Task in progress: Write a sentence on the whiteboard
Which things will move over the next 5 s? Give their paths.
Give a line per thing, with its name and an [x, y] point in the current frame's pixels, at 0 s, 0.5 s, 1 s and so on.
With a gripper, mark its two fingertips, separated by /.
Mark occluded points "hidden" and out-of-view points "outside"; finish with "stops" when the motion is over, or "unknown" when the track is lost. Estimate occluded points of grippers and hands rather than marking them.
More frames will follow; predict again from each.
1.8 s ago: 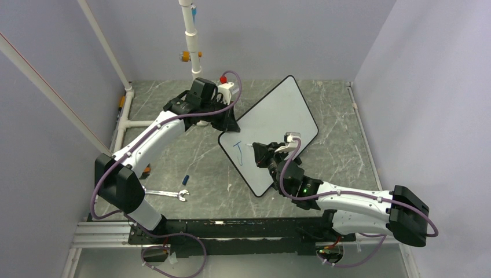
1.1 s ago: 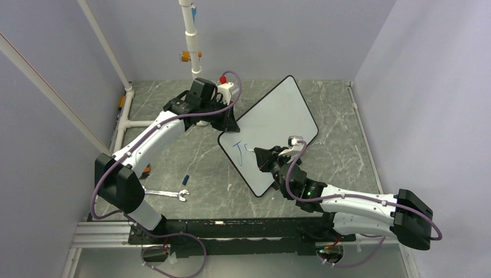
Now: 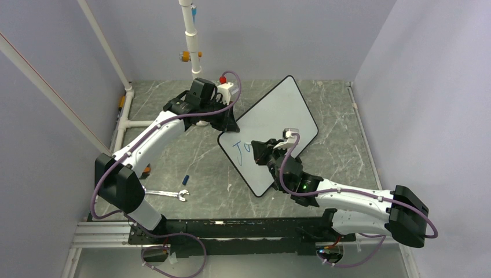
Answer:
white marker pen: [257, 145] [262, 139] [262, 138] [263, 140] [265, 140] [266, 132] [265, 130] [268, 137] [270, 141] stops
robot's right gripper: [253, 141]/[255, 141] [260, 135]/[262, 136] [259, 135]/[261, 135] [260, 137]/[262, 137] [262, 137]/[264, 138] [263, 131]/[265, 131] [261, 125]/[263, 126] [265, 133]/[267, 133] [266, 139]/[268, 140] stops

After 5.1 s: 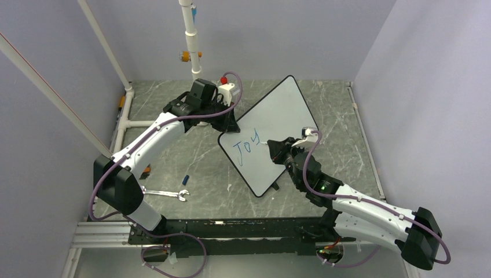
white marker pen: [272, 143] [280, 135] [281, 129] [276, 126] [272, 124] [273, 122] [274, 123] [276, 128] [276, 128] [272, 123] [269, 118]
robot's right gripper: [270, 140]/[272, 140] [279, 133]/[281, 133] [281, 126]/[283, 126] [273, 122]/[275, 122] [269, 121]/[271, 122] [270, 118]/[272, 118] [272, 121]/[273, 121] [273, 127]/[275, 128] [273, 124]/[275, 125] [274, 122]/[276, 122] [266, 116]/[268, 116]

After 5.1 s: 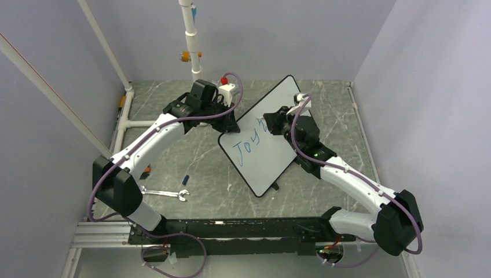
white marker pen: [268, 117] [270, 115] [275, 114] [274, 118] [277, 122] [278, 124] [277, 120] [276, 115] [277, 114] [281, 120] [285, 126]
robot's right gripper: [265, 114]/[267, 114] [266, 113]/[268, 113] [273, 112]/[275, 112] [271, 114]/[273, 114] [274, 122]/[276, 122] [275, 123]/[277, 124] [274, 117]/[276, 117] [273, 111]/[275, 112] [275, 111]/[277, 111] [278, 120]/[280, 121] [282, 125]/[284, 125]

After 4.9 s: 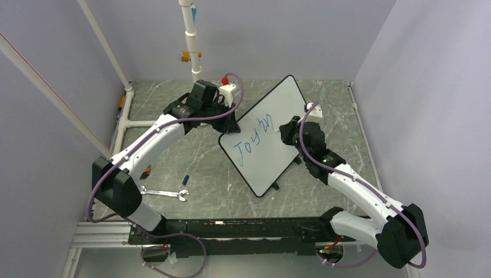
white marker pen: [284, 127] [292, 118] [295, 112] [293, 110] [291, 109] [289, 106] [289, 105] [288, 107] [290, 108] [292, 108] [295, 104]
robot's right gripper: [282, 126]/[284, 127] [292, 113]/[294, 113] [291, 111]/[293, 111] [291, 109]/[293, 109] [287, 107]/[289, 108] [286, 104]/[288, 104] [284, 103]/[286, 103] [284, 108]/[286, 108] [287, 110]/[289, 110] [289, 107]/[291, 107] [295, 102]/[296, 103]

